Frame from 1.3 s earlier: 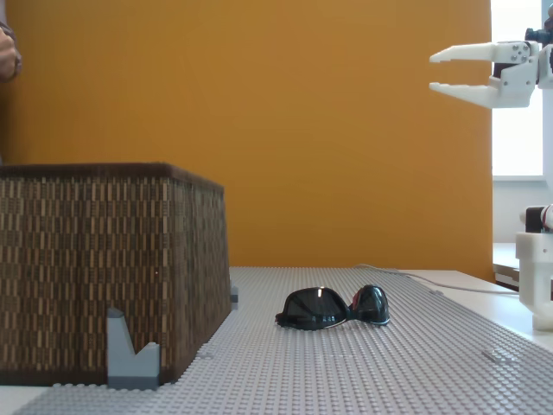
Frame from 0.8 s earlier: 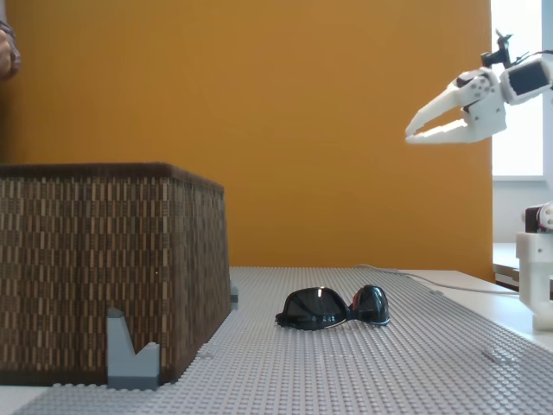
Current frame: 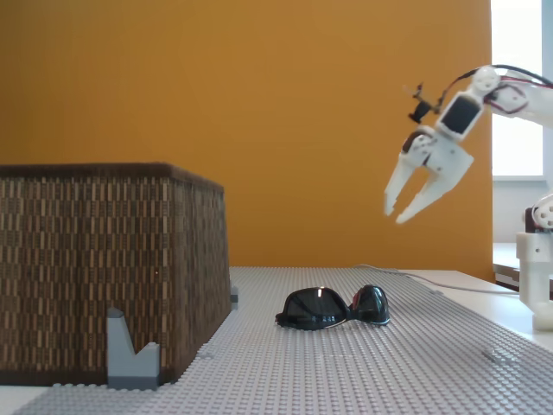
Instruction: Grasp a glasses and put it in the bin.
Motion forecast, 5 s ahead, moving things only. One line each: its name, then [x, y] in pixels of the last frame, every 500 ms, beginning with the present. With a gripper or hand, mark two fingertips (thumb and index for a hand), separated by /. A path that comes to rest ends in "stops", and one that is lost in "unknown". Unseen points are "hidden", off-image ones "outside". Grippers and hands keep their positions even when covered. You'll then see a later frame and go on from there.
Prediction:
black sunglasses: [333, 308] [333, 308] [334, 308] [338, 309] [313, 205] [285, 87] [210, 83] [186, 132] [167, 179] [160, 206] [160, 206]
human hand on the left: outside outside [12, 41]/[17, 54] [2, 35]/[6, 46] [5, 29]/[10, 41] [13, 26]/[19, 40] [28, 37]/[33, 49] [10, 36]/[14, 44] [0, 33]/[5, 41] [16, 29]/[23, 43] [40, 31]/[47, 44]
human hand on the right: outside outside outside outside outside [13, 45]/[3, 56] [25, 52]/[9, 62] outside outside outside [32, 48]/[14, 57]
gripper: [394, 225]/[387, 221] [382, 271]/[364, 265] [398, 298]/[377, 294] [393, 310]/[386, 309] [363, 245]/[363, 245] [331, 115]/[331, 115] [251, 114]/[251, 114] [215, 147]/[215, 147] [223, 172]/[212, 155] [253, 192]/[235, 175] [329, 92]/[317, 70]

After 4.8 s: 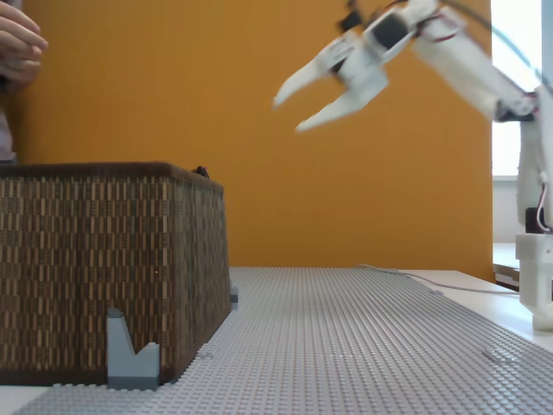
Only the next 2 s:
gripper: [296, 127]/[279, 108] [370, 98]/[365, 82] [414, 121]/[411, 107] [416, 129]/[414, 120] [409, 130]/[407, 122]

